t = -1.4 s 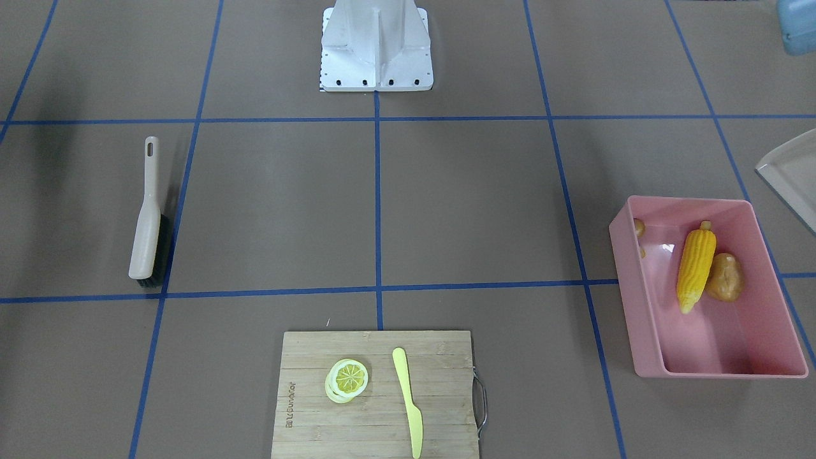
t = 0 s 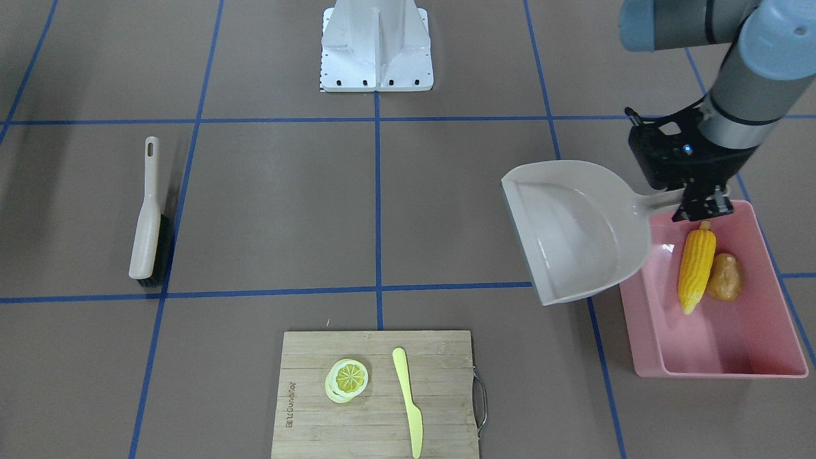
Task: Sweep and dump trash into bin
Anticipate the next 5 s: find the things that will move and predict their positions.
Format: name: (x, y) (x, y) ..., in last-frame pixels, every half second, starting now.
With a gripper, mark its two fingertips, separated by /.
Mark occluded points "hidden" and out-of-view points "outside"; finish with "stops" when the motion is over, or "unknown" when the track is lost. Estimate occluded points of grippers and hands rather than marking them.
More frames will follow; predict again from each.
beige dustpan: (587, 227) (538, 226) (493, 224) (479, 225) stops
robot's left gripper: (680, 220)/(670, 203) (600, 215)/(594, 199) (568, 223)/(564, 207) (551, 231)/(547, 216) (543, 229)/(541, 214) (547, 231)/(546, 217) (549, 239)/(547, 212) (552, 244)/(548, 203) (617, 243)/(589, 203) (791, 233)/(723, 203) outside

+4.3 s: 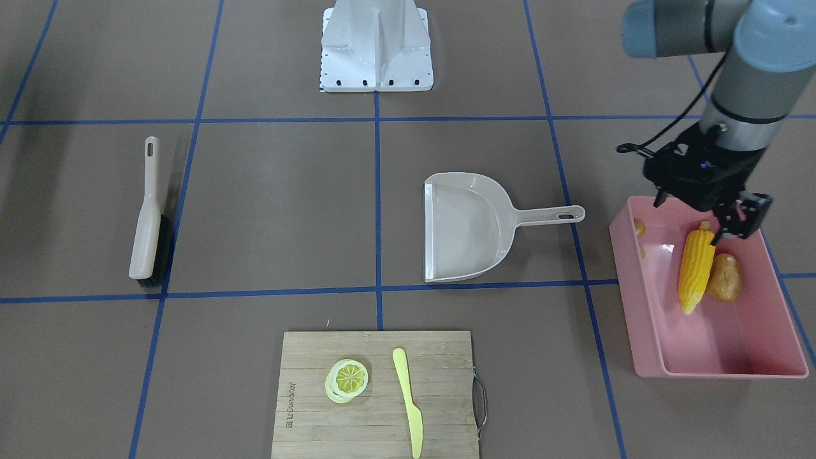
robot's left gripper: (709, 243)/(658, 207) outside/(798, 186) outside outside outside outside outside outside outside stops

